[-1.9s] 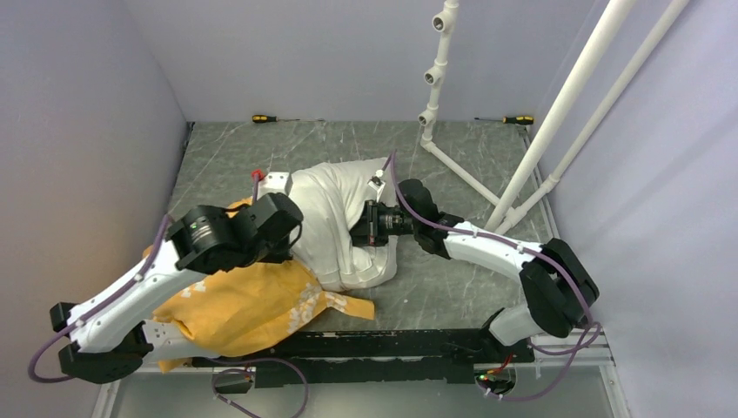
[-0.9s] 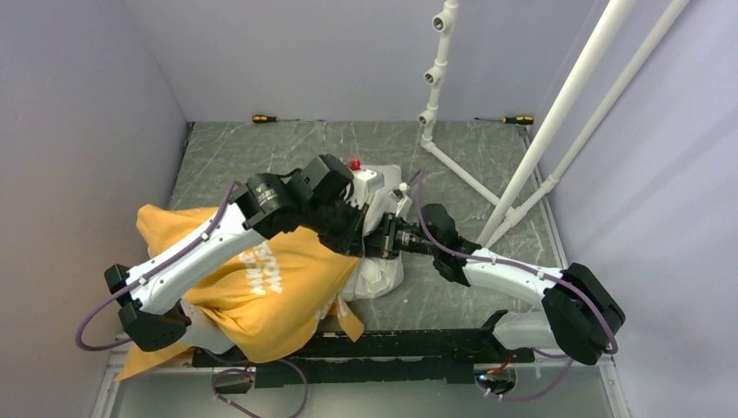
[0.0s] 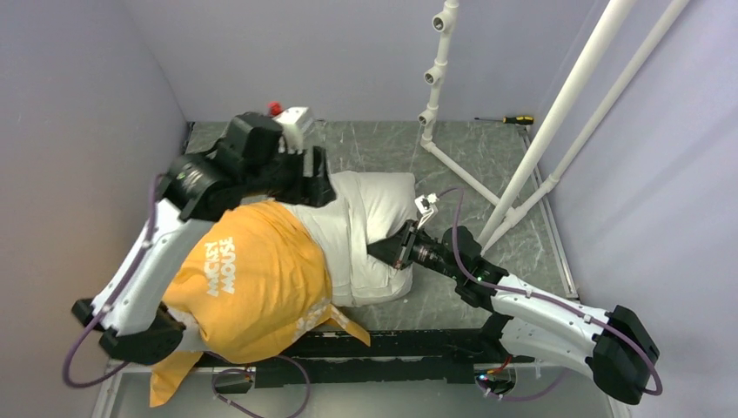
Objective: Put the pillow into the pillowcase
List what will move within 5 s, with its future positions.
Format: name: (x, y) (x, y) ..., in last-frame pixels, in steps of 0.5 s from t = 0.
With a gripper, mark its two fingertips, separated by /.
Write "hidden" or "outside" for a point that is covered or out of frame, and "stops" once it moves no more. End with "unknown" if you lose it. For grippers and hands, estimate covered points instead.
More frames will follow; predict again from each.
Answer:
white pillow: (314, 254) (323, 251) (335, 252) (344, 255) (343, 260) (343, 261) (343, 261) (343, 261) (347, 259) (361, 247) (374, 236)
orange pillowcase: (246, 285) (240, 292) (244, 293) (246, 292) (248, 296) (248, 295) (252, 289) (252, 290) (254, 282) (271, 240) (289, 197)
robot's left gripper: (305, 190)/(336, 195) (264, 245)/(288, 245) (290, 256)/(303, 256) (282, 243)/(310, 245) (278, 231)/(308, 228) (306, 225)/(306, 225) (341, 178)/(346, 178) (277, 232)/(309, 229) (308, 213)/(308, 213) (373, 188)/(373, 188) (394, 185)/(394, 185)
robot's right gripper: (364, 248)/(365, 248) (374, 235)/(392, 232) (365, 197)/(392, 186) (327, 237)/(334, 234) (318, 250)/(325, 247) (320, 250)/(328, 247) (327, 254)/(332, 251) (328, 254)/(333, 251) (325, 255)/(330, 253) (319, 229)/(321, 228) (319, 199)/(322, 199)

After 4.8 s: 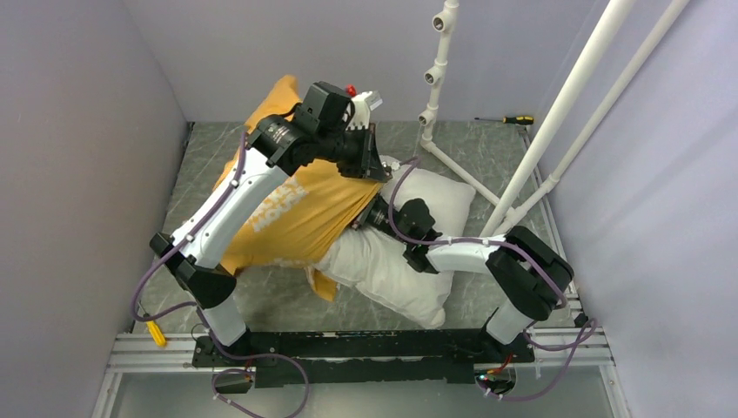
white pillow: (375, 236) (374, 237) (372, 239) (371, 241) (372, 241) (372, 241) (380, 244) (390, 249) (401, 253) (399, 252) (394, 249)
orange pillowcase: (291, 194) (284, 203) (278, 212) (271, 220) (275, 217) (279, 212) (288, 212) (298, 214) (307, 216) (302, 217) (297, 216)
robot's left gripper: (389, 181)/(389, 181) (376, 199)/(376, 199) (340, 182)/(340, 182) (337, 185)/(337, 185) (351, 182)/(351, 182) (366, 185)/(366, 185) (362, 166)/(362, 166) (335, 199)/(335, 199) (349, 203)/(349, 203) (339, 179)/(345, 181) (267, 211)/(304, 210)
robot's right gripper: (318, 207)/(320, 207) (327, 223)/(337, 225) (356, 226)/(368, 221) (330, 208)/(333, 207) (303, 195)/(304, 194) (285, 192)/(285, 192) (276, 163)/(278, 164) (294, 199)/(314, 203) (344, 228)/(372, 227) (355, 235)/(383, 233) (337, 222)/(364, 222)

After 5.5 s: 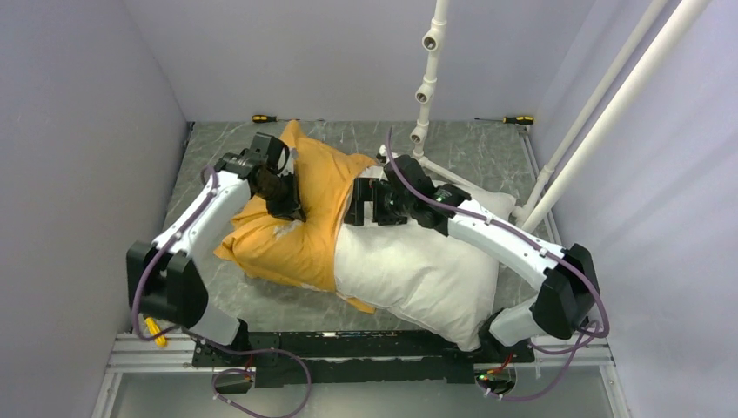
white pillow: (390, 246) (381, 238) (369, 235) (362, 233) (351, 214) (340, 196) (340, 195) (328, 199) (309, 213) (292, 229) (290, 234)
orange pillowcase: (294, 214) (285, 212) (277, 200) (274, 191) (259, 180) (246, 171) (246, 171) (231, 186) (210, 223) (189, 262) (190, 267)
robot's left gripper: (303, 221)/(305, 220) (277, 197)/(277, 197) (250, 163)/(262, 162) (231, 180)/(265, 177) (269, 259)/(298, 244) (279, 286)/(302, 266) (302, 262)/(302, 262) (317, 255)/(317, 255) (338, 288)/(338, 288) (349, 291)/(373, 302) (267, 222)/(302, 220)
robot's right gripper: (348, 220)/(378, 219) (378, 211)/(411, 210) (402, 230)/(437, 231) (432, 298)/(463, 307) (403, 287)/(404, 288) (389, 235)/(390, 236) (389, 236)/(389, 237) (375, 239)/(375, 240) (352, 239)/(353, 240) (355, 245)/(356, 245) (356, 251)/(357, 251)

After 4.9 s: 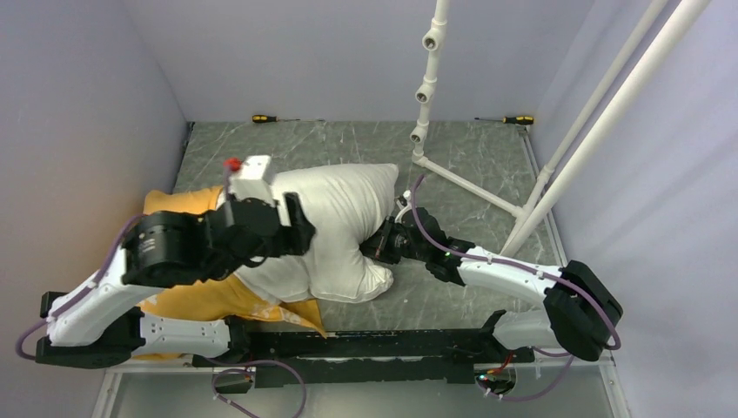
white pillow: (291, 233) (289, 240) (289, 241) (292, 241) (300, 237) (348, 219) (358, 223) (367, 227) (368, 232) (370, 234) (371, 237)
orange pillowcase: (190, 267) (188, 268) (188, 267) (194, 264) (205, 228) (281, 162) (298, 161) (314, 161) (312, 160) (310, 159) (301, 163)
robot's left gripper: (281, 229)/(316, 230) (232, 194)/(269, 190) (196, 215)/(211, 209) (223, 202)/(223, 202) (286, 197)/(286, 197) (373, 189)/(373, 189) (348, 178)/(348, 178) (334, 175)/(334, 175) (333, 176)/(333, 176) (335, 176)/(335, 176) (370, 193)/(370, 193)
robot's right gripper: (356, 250)/(357, 250) (353, 256)/(354, 257) (350, 260)/(351, 260) (350, 260)/(351, 261) (348, 260)/(349, 260) (366, 258)/(367, 258) (365, 259)/(387, 260) (368, 270)/(388, 261) (338, 192)/(370, 185) (346, 206)/(347, 206) (344, 193)/(345, 193)

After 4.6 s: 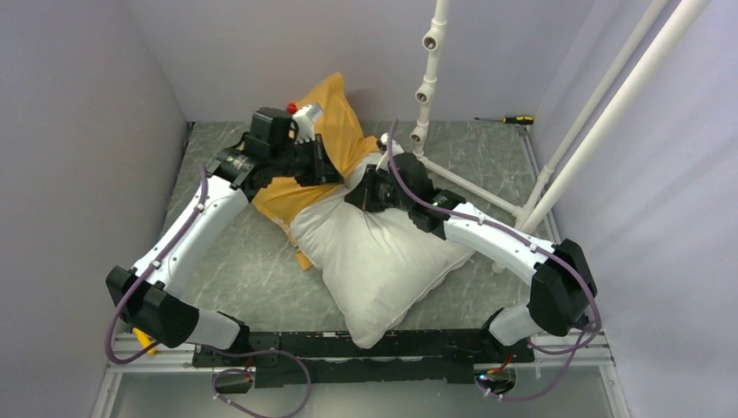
orange pillowcase: (312, 159) (297, 165) (291, 179) (286, 192) (283, 196) (286, 192) (279, 187) (278, 187) stops
robot's left gripper: (345, 181)/(345, 181) (373, 195)/(373, 195) (354, 216)/(354, 216) (340, 203)/(340, 203) (337, 197)/(340, 196) (280, 206)/(311, 204) (287, 222)/(313, 212) (251, 224)/(282, 217) (268, 270)/(298, 261) (284, 250)/(291, 249) (292, 244)/(292, 244)
robot's right gripper: (348, 197)/(348, 197) (344, 194)/(345, 194) (357, 196)/(378, 199) (324, 260)/(357, 241) (330, 260)/(343, 250) (334, 225)/(335, 224) (329, 235)/(330, 235) (332, 227)/(333, 227) (333, 225)/(334, 224) stops

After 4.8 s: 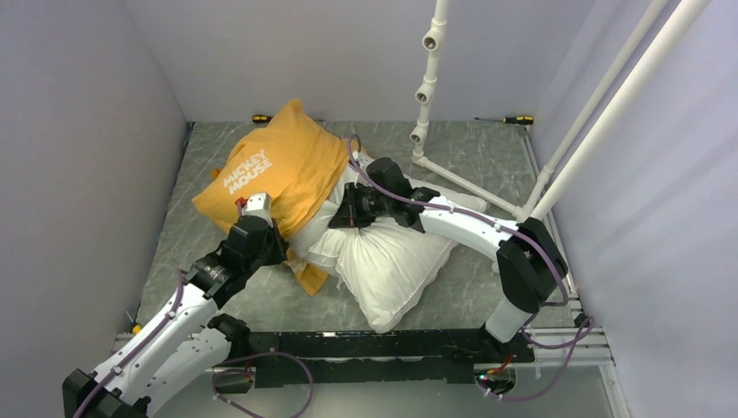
white pillow: (372, 230) (369, 232) (369, 234) (371, 235) (371, 230) (374, 218) (375, 220) (375, 221) (375, 220) (363, 218) (341, 216)
orange pillowcase: (277, 181) (275, 183) (275, 184) (277, 183) (278, 179) (276, 174) (276, 174) (275, 174) (274, 173) (260, 177) (234, 189)
robot's left gripper: (287, 244)/(287, 244) (320, 231)/(320, 231) (278, 251)/(307, 249) (246, 255)/(275, 240) (264, 256)/(285, 241) (274, 245)/(292, 232) (305, 238)/(305, 238) (298, 235)/(298, 235) (289, 268)/(306, 256) (311, 239)/(311, 239) (302, 273)/(302, 273)
robot's right gripper: (332, 225)/(333, 225) (319, 222)/(320, 222) (311, 222)/(337, 220) (298, 278)/(327, 255) (330, 248)/(331, 247) (331, 227)/(332, 227) (330, 230)/(331, 230) (325, 234)/(326, 233) (327, 229)/(328, 229) (317, 225)/(318, 225) (280, 224)/(281, 224)

